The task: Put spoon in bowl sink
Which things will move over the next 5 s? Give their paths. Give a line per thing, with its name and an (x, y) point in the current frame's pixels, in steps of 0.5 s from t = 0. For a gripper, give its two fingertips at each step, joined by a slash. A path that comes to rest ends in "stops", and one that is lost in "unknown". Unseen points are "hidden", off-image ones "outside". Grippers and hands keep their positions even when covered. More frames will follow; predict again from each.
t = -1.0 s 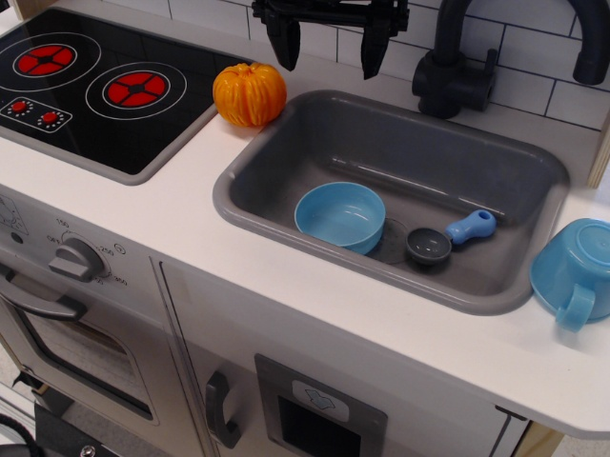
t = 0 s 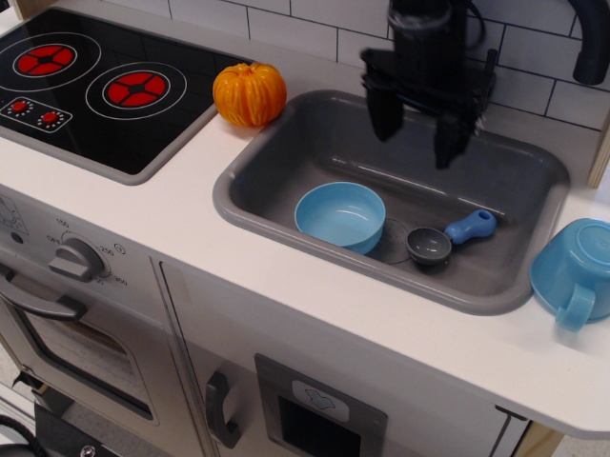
gray spoon with blue handle: (451, 236) (451, 236) (451, 236) (451, 236) (449, 235) (448, 233) (452, 206) (395, 167) (354, 166) (361, 172) (354, 180)
black robot gripper: (384, 140)/(442, 168) (423, 172)/(480, 202) (446, 201)/(502, 235) (432, 223)/(481, 256) (443, 231)/(467, 250) (442, 228)/(465, 249) (447, 201)/(469, 223) (399, 164)/(411, 186) (359, 162)/(370, 185) (366, 170)/(378, 193) (359, 178)/(371, 201)

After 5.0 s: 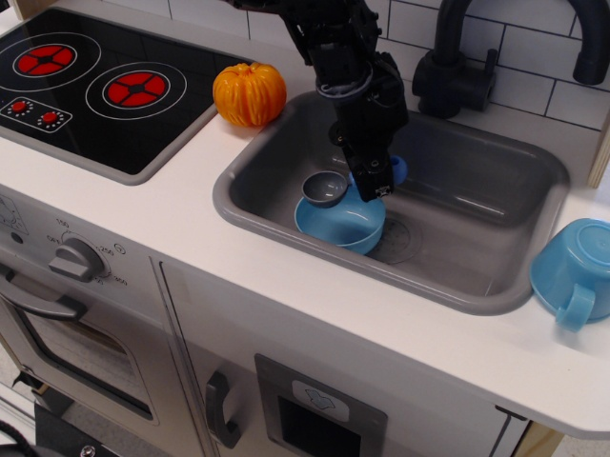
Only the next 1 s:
gray spoon with blue handle: (354, 180) (355, 211) (353, 211)
black robot gripper: (359, 178)/(371, 201) (355, 193)/(369, 218) (339, 170)/(368, 211)

